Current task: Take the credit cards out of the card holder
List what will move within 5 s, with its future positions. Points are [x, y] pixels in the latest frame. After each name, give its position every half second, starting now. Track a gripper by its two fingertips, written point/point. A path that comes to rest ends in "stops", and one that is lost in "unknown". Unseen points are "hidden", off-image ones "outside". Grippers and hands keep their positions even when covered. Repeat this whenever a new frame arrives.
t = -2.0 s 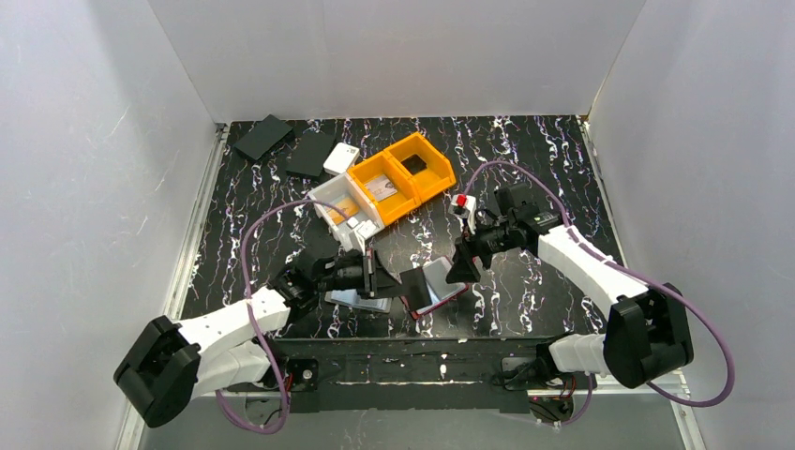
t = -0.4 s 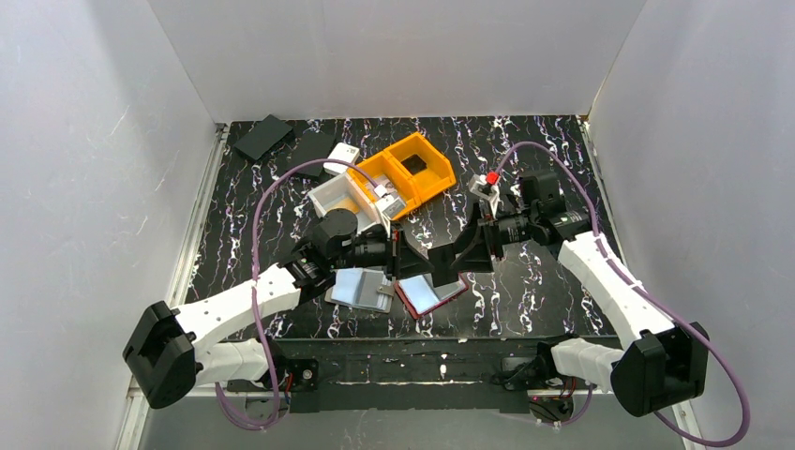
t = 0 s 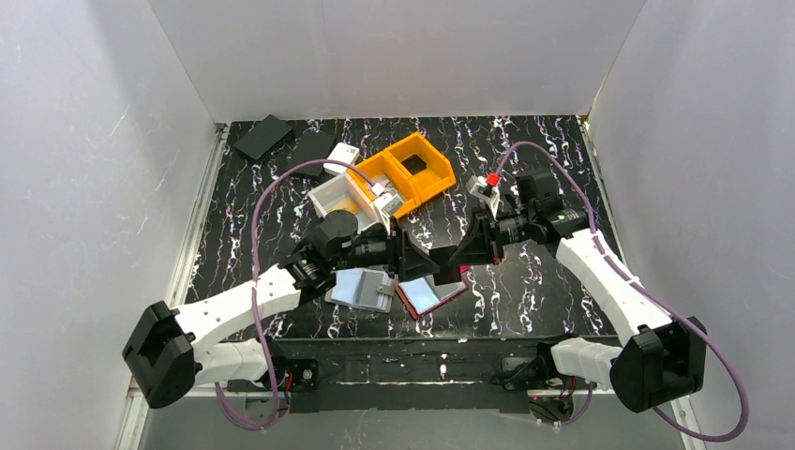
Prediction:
black credit card: [445, 265] hidden [484, 225] [485, 222] [484, 225] [476, 227] [465, 227] [453, 226] [438, 221] [424, 216] [424, 214]
left gripper: [439, 265]/[437, 271] [413, 252]/[405, 267] [445, 230]/[443, 256] [462, 224]/[461, 251] [464, 223]/[464, 247] [457, 226]/[457, 245] [451, 232]/[451, 243] [445, 235]/[445, 240] [432, 231]/[431, 235] [420, 227]/[418, 231] [421, 225]/[418, 229]
right gripper: [448, 260]/[450, 265] [499, 233]/[500, 238] [488, 226]/[490, 231] [486, 223]/[487, 228] [486, 226]/[487, 231] [485, 228]/[487, 239] [485, 225]/[488, 250] [480, 222]/[483, 254] [455, 214]/[458, 233] [431, 206]/[433, 211] [429, 205]/[430, 209]

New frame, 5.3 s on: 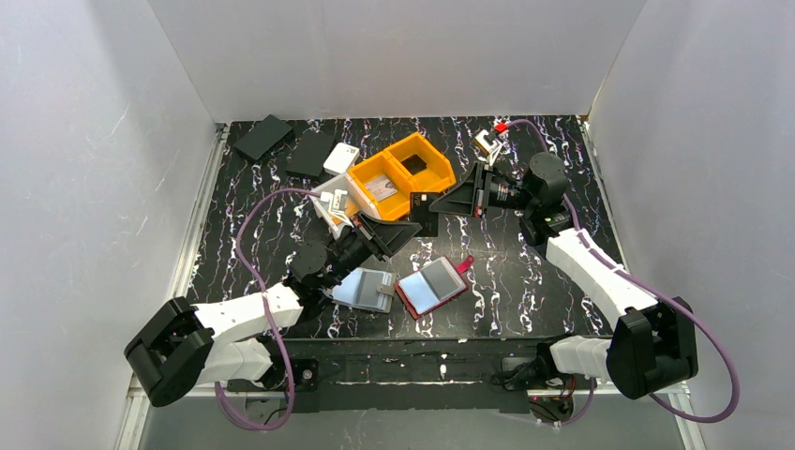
black credit card: [425, 214] [443, 181] hidden hidden hidden hidden hidden hidden hidden hidden hidden
left gripper: [422, 225]/[420, 229] [399, 233]/[395, 238] [376, 256]/[372, 261] [365, 262]/[361, 268] stops
right gripper: [429, 205]/[430, 209] [449, 172]/[450, 176] [468, 159]/[471, 163] [448, 167]/[451, 170] [414, 181]/[417, 183] [414, 184]/[417, 185] [413, 186]/[417, 188] [414, 185]/[418, 186] [420, 189]/[425, 189] stops

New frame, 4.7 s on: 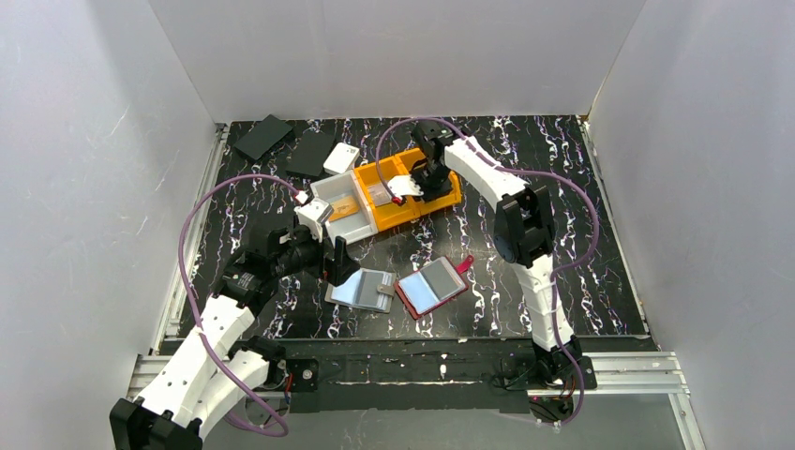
right gripper: [425, 198]/[430, 198] [420, 192]/[425, 192] [417, 190]/[422, 190] [415, 186]/[420, 186] [414, 181]/[419, 181] [414, 179]/[419, 179] [417, 178]/[422, 178] [421, 175]/[428, 175] [421, 172]/[431, 172] [421, 172]/[433, 172] [426, 173]/[438, 172]

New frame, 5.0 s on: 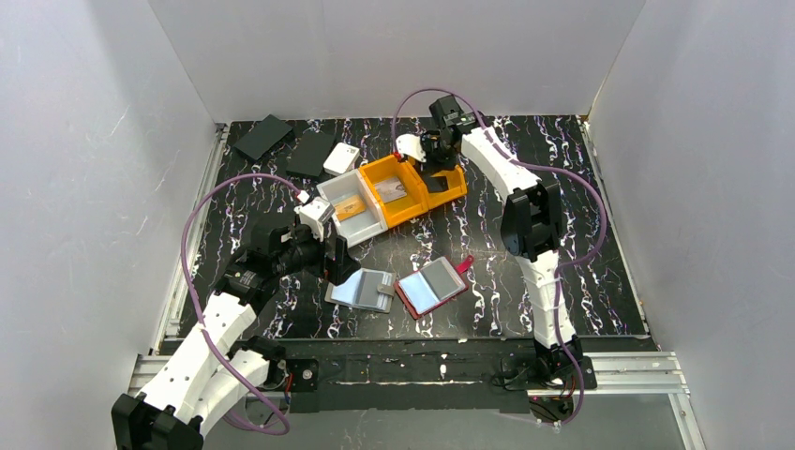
left gripper: [361, 264]/[355, 270] [361, 264]/[355, 270] [361, 264]/[355, 270] [361, 264]/[355, 270] [362, 262]/[357, 268] [375, 260]/[371, 265] [398, 286]/[394, 292] [411, 294]/[406, 301] [414, 287]/[409, 294] [418, 287]/[413, 293] [423, 290]/[418, 296]
right gripper: [426, 173]/[439, 172] [428, 191]/[441, 189] [427, 193]/[439, 191] [423, 180]/[435, 180] [436, 167]/[452, 176] [485, 225]/[511, 241] [493, 233]/[519, 253] [497, 238]/[523, 259] stops

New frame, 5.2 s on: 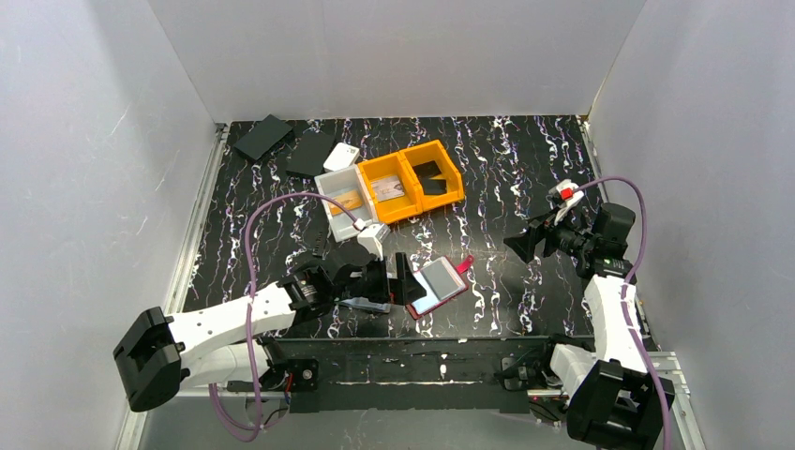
right gripper: [503, 241]/[527, 262] [503, 244]/[528, 263] [485, 252]/[505, 267] [467, 260]/[480, 272] [451, 268]/[460, 275] [448, 269]/[457, 278] [445, 273]/[453, 282] [441, 282]/[449, 287] stops

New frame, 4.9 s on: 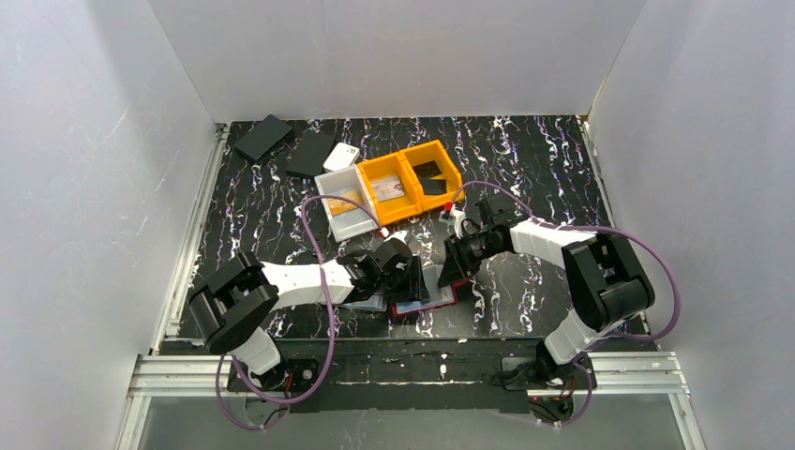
left gripper: [430, 293]/[426, 301] [435, 294]/[431, 301] [433, 296]/[429, 302] [427, 298]/[422, 305] [420, 301]/[415, 307] [408, 293]/[403, 299] stops
right gripper: [439, 283]/[445, 286] [434, 287]/[441, 288] [429, 287]/[435, 289] [422, 289]/[428, 291] [417, 292]/[422, 295] [434, 289]/[439, 291] stops

